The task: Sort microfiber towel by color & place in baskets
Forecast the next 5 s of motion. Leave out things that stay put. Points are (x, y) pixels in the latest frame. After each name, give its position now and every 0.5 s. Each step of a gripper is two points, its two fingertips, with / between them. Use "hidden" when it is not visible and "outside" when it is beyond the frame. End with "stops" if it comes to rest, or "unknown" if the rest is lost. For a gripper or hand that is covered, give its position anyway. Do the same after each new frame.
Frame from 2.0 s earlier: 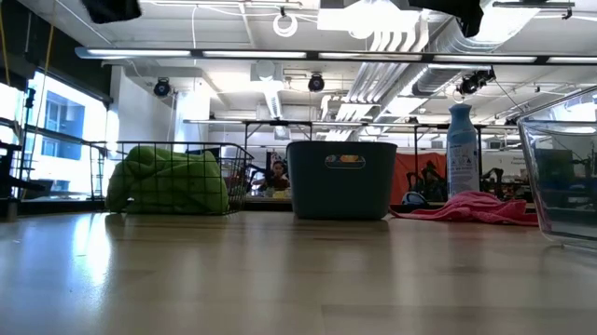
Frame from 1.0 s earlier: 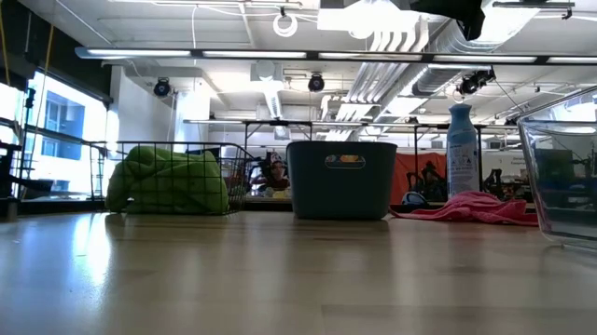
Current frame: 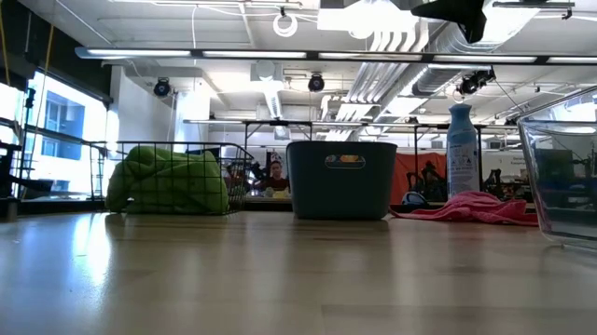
teal microfiber towel: hidden hidden hidden (79, 121) (97, 139) (126, 168) (155, 197) (160, 203) (160, 203) (163, 204) (168, 206)
robot's left gripper: outside outside outside outside outside (120, 45)/(120, 45) (168, 141)/(168, 141) (195, 175)/(179, 169) (191, 114)/(169, 82) (160, 140)/(114, 126) (175, 218)/(141, 227)
robot's right gripper: outside/(411, 11) outside/(411, 13) outside/(411, 14) outside/(411, 13) outside/(410, 9) outside/(410, 12) outside/(410, 13) outside/(410, 14) outside/(412, 18) outside/(415, 27) outside/(415, 27)

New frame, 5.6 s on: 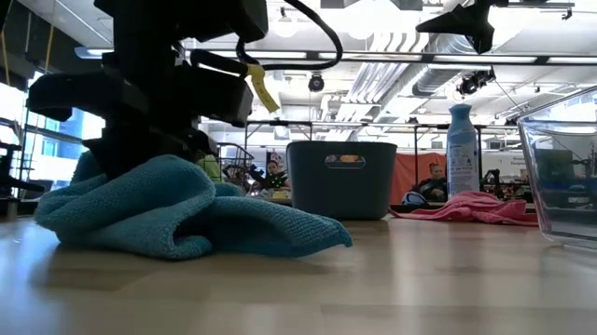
teal microfiber towel: (175, 208) (225, 107) (334, 34) (462, 10) (524, 7) (546, 11) (561, 26) (566, 56) (570, 86) (573, 104) (573, 104)
robot's left gripper: (169, 229)/(154, 232) (192, 139)/(192, 139) outside outside outside outside outside outside outside outside outside
robot's right gripper: outside/(416, 28) outside/(416, 29) outside/(410, 9) outside/(409, 2) outside outside/(408, 0) outside/(408, 3) outside/(408, 3) outside/(408, 2) outside outside

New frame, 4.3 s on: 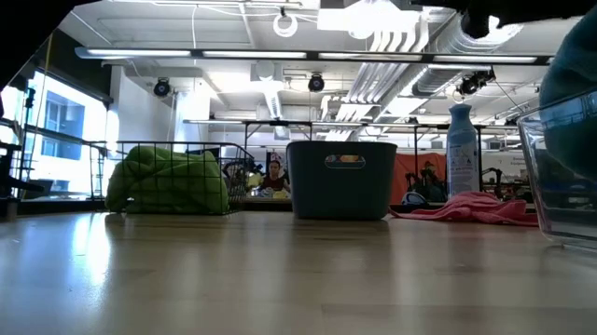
robot's left gripper: outside (549, 9)/outside outside (302, 16)/outside (299, 20)/outside (299, 20)/outside (299, 20)/outside (302, 12)/outside (302, 16)/outside stops
robot's right gripper: outside/(409, 1) outside outside outside outside outside outside outside outside outside outside

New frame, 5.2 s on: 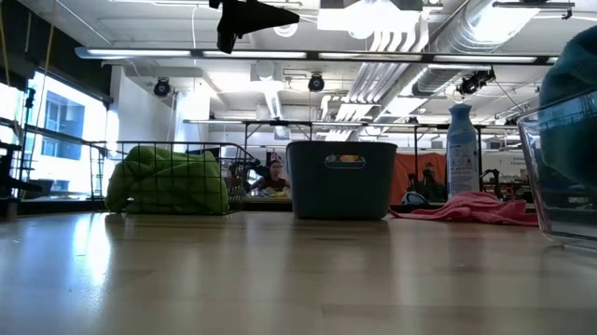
teal microfiber towel: (572, 110) (573, 114) (573, 116) (573, 115) (573, 115) (572, 118) (573, 130) (576, 152) (578, 171) (580, 190) (582, 174)

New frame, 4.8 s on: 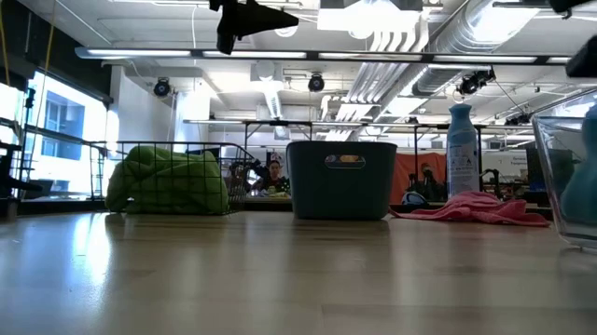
pink microfiber towel: (474, 209) (474, 209) (474, 209) (474, 209) (474, 209) (474, 209) (474, 209) (480, 210) (486, 211) (467, 153) (406, 90)
robot's left gripper: (301, 22)/outside (299, 7)/outside outside outside outside outside outside outside stops
robot's right gripper: outside outside (428, 39)/(433, 61) (439, 121)/(473, 129) (449, 138)/(481, 138) (454, 185)/(486, 187) (456, 190)/(488, 191) (452, 210)/(484, 210) (477, 217)/(479, 217) (468, 160)/(469, 160) (409, 78)/(409, 78)

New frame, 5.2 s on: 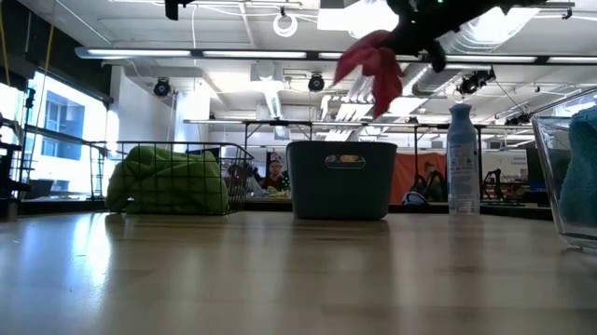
pink microfiber towel: (372, 67) (344, 95) (340, 140) (345, 169) (345, 178) (345, 184) stops
robot's left gripper: outside outside outside outside outside outside outside outside outside outside (211, 2)/outside
robot's right gripper: (376, 53)/(376, 53) (342, 79)/(342, 79) (332, 126)/(332, 126) (340, 167)/(340, 167) (336, 173)/(335, 172) (342, 166)/(340, 166) (328, 114)/(328, 121) (384, 82)/(384, 95) (430, 51)/(433, 74) (419, 56)/(422, 78) (419, 56)/(421, 77)

